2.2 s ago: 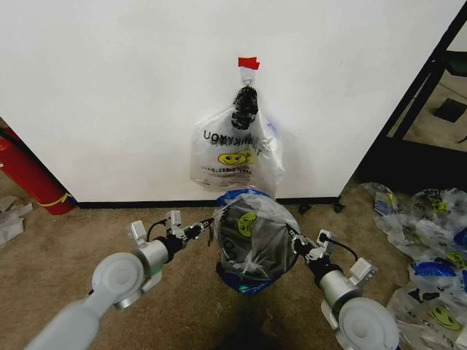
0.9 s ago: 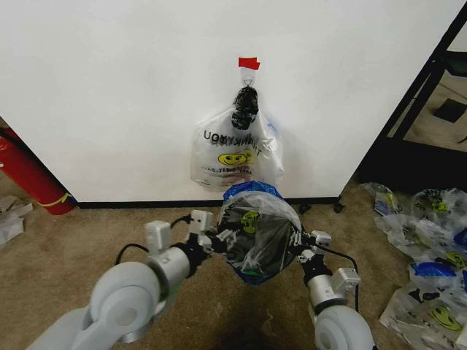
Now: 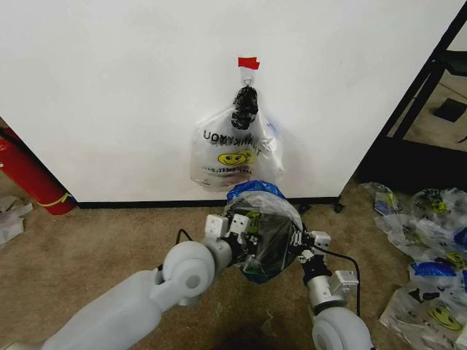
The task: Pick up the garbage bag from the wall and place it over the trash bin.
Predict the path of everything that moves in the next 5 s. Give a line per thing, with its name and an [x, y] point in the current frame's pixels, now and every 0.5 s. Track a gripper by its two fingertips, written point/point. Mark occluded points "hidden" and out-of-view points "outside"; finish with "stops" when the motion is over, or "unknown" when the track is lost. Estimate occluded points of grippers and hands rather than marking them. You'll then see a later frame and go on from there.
clear garbage bag with blue trim: [261, 230] [258, 233] [253, 237] [252, 236] [250, 235] [248, 233] [247, 233] [245, 235] [244, 237] [242, 239] [239, 244]
red trash bin: [259, 239] [256, 241] [251, 245] [251, 244] [250, 243] [249, 241] [249, 240] [247, 240] [246, 241] [245, 244] [241, 248]
robot's left gripper: [258, 234]/[258, 234] [266, 242]/[266, 242] [261, 232]/[261, 232] [259, 225]/[259, 225] [256, 238]/[256, 238] [248, 224]/[248, 224] [253, 221]/[253, 221] [251, 231]/[251, 231] [254, 236]/[254, 236] [258, 228]/[259, 228] [263, 231]/[263, 231]
robot's right gripper: [295, 218]/[294, 218] [291, 220]/[291, 220] [287, 223]/[286, 223] [283, 223]/[283, 223] [284, 220]/[283, 220] [287, 218]/[287, 218] [283, 218]/[283, 218] [284, 217]/[283, 217] [282, 218]/[282, 218] [281, 220]/[280, 220] [278, 220]/[278, 220]

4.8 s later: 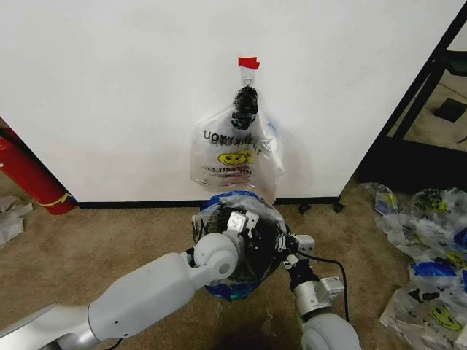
clear garbage bag with blue trim: [239, 242] [239, 243] [240, 243] [238, 247] [239, 247] [237, 250] [238, 247] [243, 243] [252, 237] [258, 235] [259, 234]
red trash bin: [242, 247] [242, 248] [242, 247] [240, 250] [240, 249] [238, 251] [239, 249] [244, 244] [252, 238] [258, 235] [258, 235]
robot's left gripper: [258, 229]/[258, 229] [260, 234]/[261, 234] [267, 243]/[267, 243] [272, 249]/[272, 249] [260, 231]/[261, 231] [260, 232]/[260, 232] [254, 237]/[254, 237] [258, 226]/[260, 227] [224, 203]/[242, 204] [200, 226]/[224, 219] [202, 248]/[217, 242]
robot's right gripper: [278, 220]/[278, 220] [277, 221]/[276, 221] [279, 220]/[278, 220] [274, 223]/[273, 223] [276, 220]/[276, 220] [275, 224]/[274, 224] [275, 222]/[274, 222] [279, 223]/[279, 223] [289, 227]/[288, 227] [295, 230]/[295, 230] [297, 227]/[297, 227]

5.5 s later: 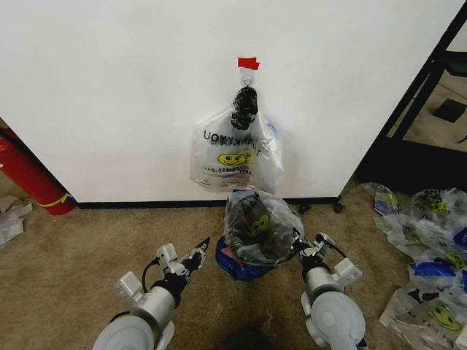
clear garbage bag with blue trim: [260, 233] [261, 231] [260, 233] [258, 230] [256, 227] [254, 227] [255, 228] [233, 234] [231, 238] stops
red trash bin: [259, 234] [260, 233] [259, 234] [256, 236] [253, 237] [252, 238] [252, 239] [233, 244] stops
robot's left gripper: [207, 241]/[209, 239] [215, 248]/[223, 243] [218, 252]/[221, 251] [218, 254]/[218, 254] [213, 241]/[213, 241] [211, 247]/[213, 246] [192, 250]/[208, 246] [175, 240]/[199, 230] [178, 242]/[202, 232] [179, 244]/[204, 234] [185, 244]/[214, 242]
robot's right gripper: [296, 229]/[296, 229] [296, 228]/[296, 228] [295, 228]/[295, 227] [294, 228]/[294, 228] [291, 230]/[290, 229] [290, 231]/[289, 231] [289, 232]/[289, 231] [268, 227]/[264, 225] [274, 234]/[260, 226] [275, 237]/[257, 227] [277, 236]/[259, 228]

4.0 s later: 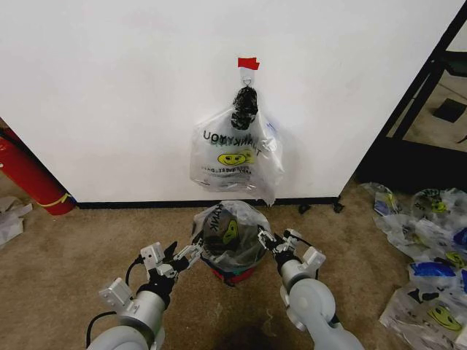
clear garbage bag with blue trim: [231, 238] [231, 238] [231, 238] [232, 238] [232, 237] [233, 235] [234, 229] [234, 232] stops
robot's left gripper: [178, 242]/[202, 232] [179, 244]/[204, 234] [185, 244]/[214, 242] [214, 242]/[241, 257] [212, 244]/[238, 257] [209, 246]/[235, 257] [207, 246]/[233, 258] [207, 233]/[235, 244] [191, 235]/[221, 240] [185, 238]/[215, 239] [185, 238]/[216, 239]
robot's right gripper: [274, 234]/[260, 226] [275, 237]/[257, 227] [277, 236]/[259, 228] [278, 238]/[260, 229] [281, 233]/[263, 223] [285, 231]/[268, 221] [299, 218]/[283, 206] [303, 216]/[286, 205] [285, 252]/[265, 244] [270, 266]/[246, 270] [256, 266]/[238, 273]

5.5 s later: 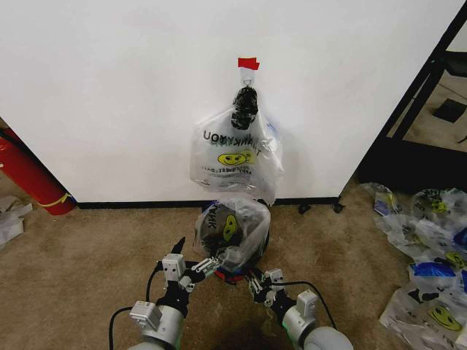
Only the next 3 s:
robot's left gripper: [186, 239]/[216, 240] [188, 239]/[218, 240] [189, 241]/[219, 242] [191, 241]/[221, 242] [183, 235]/[214, 237] [144, 243]/[179, 244] [134, 235]/[170, 234]
robot's right gripper: [249, 267]/[244, 269] [252, 273]/[252, 273] [259, 287]/[259, 287] [271, 284]/[266, 285] [305, 275]/[284, 281] [359, 249]/[321, 248] [371, 232]/[327, 229]

